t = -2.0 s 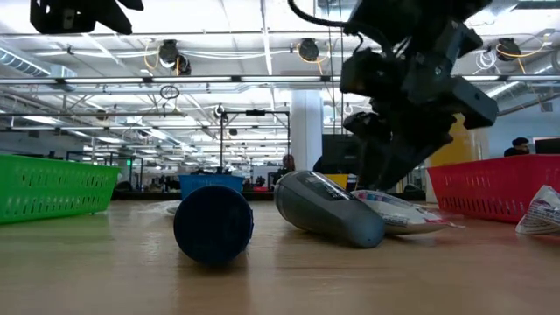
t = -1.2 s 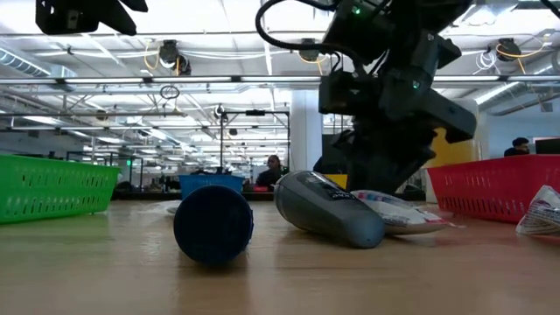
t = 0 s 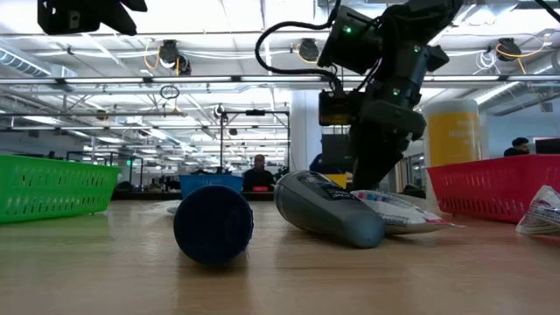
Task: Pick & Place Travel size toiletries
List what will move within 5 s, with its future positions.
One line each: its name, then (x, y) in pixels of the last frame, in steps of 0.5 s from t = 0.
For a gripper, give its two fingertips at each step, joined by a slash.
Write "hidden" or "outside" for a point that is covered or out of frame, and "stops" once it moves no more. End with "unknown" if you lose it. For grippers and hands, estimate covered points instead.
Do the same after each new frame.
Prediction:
flat clear plastic toiletry packet: (389, 207) (371, 196) (357, 173) (347, 150) (340, 126) (331, 108) (322, 93) (313, 79) (309, 73) stops
robot's left gripper: (138, 33)/(144, 13) (140, 34)/(146, 14) (159, 48)/(165, 31) (176, 64)/(180, 51) (169, 98)/(180, 82) (181, 114)/(199, 92) (241, 82)/(257, 54) (279, 74)/(293, 44) (289, 85)/(304, 56) (298, 71)/(304, 58) (301, 65)/(302, 63)
robot's right gripper: (352, 203)/(352, 203) (339, 186)/(339, 186) (329, 166)/(329, 166) (321, 135)/(321, 135) (319, 111)/(319, 111) (320, 92)/(320, 92) (312, 74)/(312, 74) (305, 63)/(305, 63) stops

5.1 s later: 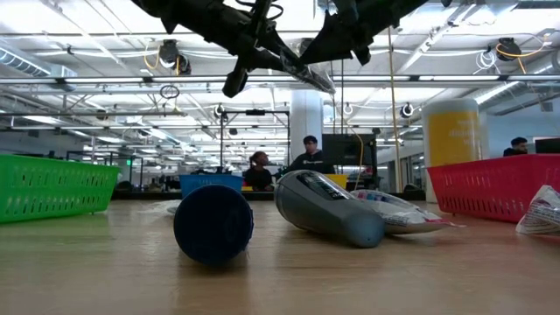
flat clear plastic toiletry packet: (308, 73) (302, 75) (288, 91) (290, 113) (303, 150) (305, 165) (303, 171) stops
robot's left gripper: (301, 65)/(301, 64) (297, 70)/(298, 68) (282, 90)/(283, 90) (287, 111)/(288, 110) (296, 149)/(297, 147) (296, 153)/(301, 147) (297, 141)/(308, 124) (296, 120)/(302, 109) (243, 90)/(248, 83) (216, 56)/(216, 43) (193, 41)/(190, 1)
robot's right gripper: (303, 61)/(304, 61) (311, 43)/(319, 54) (325, 10)/(332, 24) (331, 43)/(338, 57) (333, 50)/(340, 63) (330, 43)/(337, 57) (330, 38)/(337, 52) (333, 29)/(338, 45) (343, 29)/(346, 46) (361, 42)/(361, 58) (432, 46)/(407, 65)

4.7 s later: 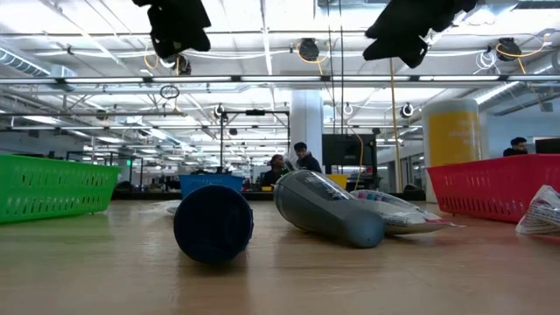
white printed packet: (547, 213) (547, 213) (547, 213) (538, 209) (529, 206) (520, 203) hidden hidden hidden hidden hidden
robot's left gripper: (208, 47)/(206, 26) (186, 34)/outside (157, 16)/outside (150, 33)/outside (148, 36)/outside (153, 40)/outside (212, 24)/outside outside outside outside outside
robot's right gripper: (368, 39)/(365, 58) (463, 74)/(426, 87) (548, 126)/(470, 127) outside/(506, 184) outside/(531, 246) (538, 222)/(530, 222) (414, 76)/(411, 78) (345, 2)/(345, 5) outside outside outside

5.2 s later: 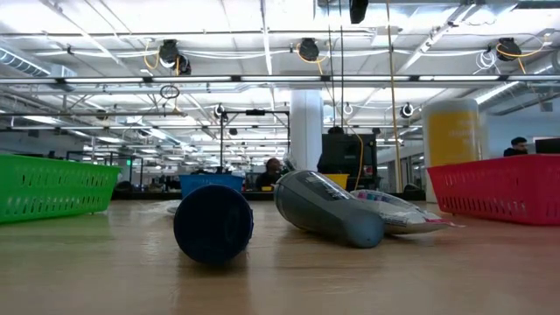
white printed packet: hidden hidden (238, 5) (161, 27) (32, 64) (15, 139) (24, 162) hidden hidden hidden hidden
robot's left gripper: outside outside outside (175, 45)/(177, 40) (59, 78)/(61, 75) (39, 153)/(43, 152) (52, 164)/(59, 162) (37, 165)/(59, 157) (52, 139)/(73, 123) (148, 17)/outside (130, 29)/outside
robot's right gripper: outside outside outside outside (316, 10)/(315, 37) (313, 6)/(311, 35) (313, 5)/(311, 35) outside/(302, 11) outside (260, 2)/(264, 28) (249, 111)/(258, 126)

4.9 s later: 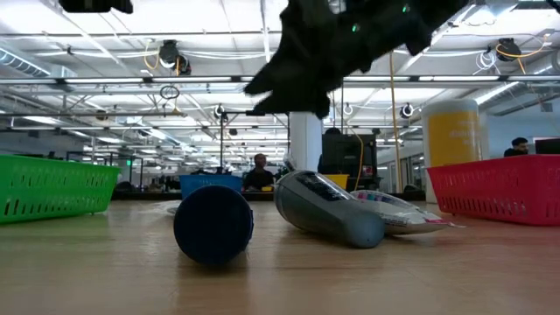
round mirror in clear wrapper: (203, 211) (203, 211) (203, 211) (203, 211) (208, 206) (225, 210) (208, 213) (247, 159) (276, 130) (280, 121) (285, 112)
robot's left gripper: (134, 14)/outside (154, 82)/(150, 62) (179, 167)/(168, 167) (183, 203)/(170, 210) (162, 231)/(152, 239) (170, 243)/(169, 244) (177, 205)/(177, 205) (224, 106)/(224, 106) (268, 87)/(268, 87) (276, 83)/(276, 83) (276, 80)/(276, 80)
robot's right gripper: (249, 94)/(257, 110) (282, 104)/(289, 118) (334, 36)/(340, 51) (348, 60)/(355, 76) (345, 54)/(351, 73) (341, 44)/(346, 65) (339, 31)/(343, 55) (345, 22)/(347, 48) (345, 24)/(348, 50) (340, 36)/(348, 56) (337, 58)/(347, 68)

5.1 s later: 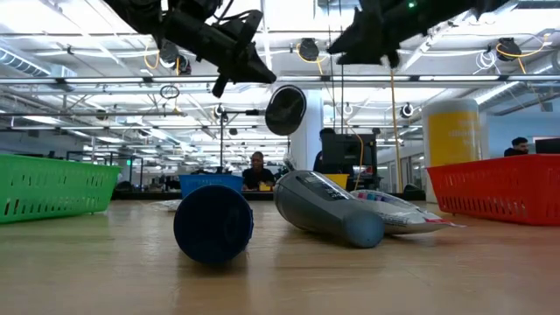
round mirror in clear wrapper: (285, 109) (291, 106) (291, 106) (292, 109) (304, 123) (319, 155) (326, 163) (333, 164) (339, 171) stops
robot's left gripper: (277, 79)/(277, 79) (280, 75)/(280, 75) (281, 74)/(281, 74) (279, 76)/(279, 76) (271, 91)/(278, 82) (248, 120)/(255, 114) (205, 146)/(210, 141) (192, 150)/(197, 146) (179, 154)/(202, 141) (160, 189)/(178, 182) (158, 192)/(164, 191)
robot's right gripper: (329, 53)/(338, 63) (310, 76)/(317, 84) (296, 90)/(302, 96) (300, 100)/(301, 101) (311, 111)/(312, 112) (324, 141)/(326, 143) (321, 146)/(325, 149) (316, 129)/(326, 138) (335, 63)/(339, 75) (343, 51)/(345, 64) (343, 50)/(346, 63)

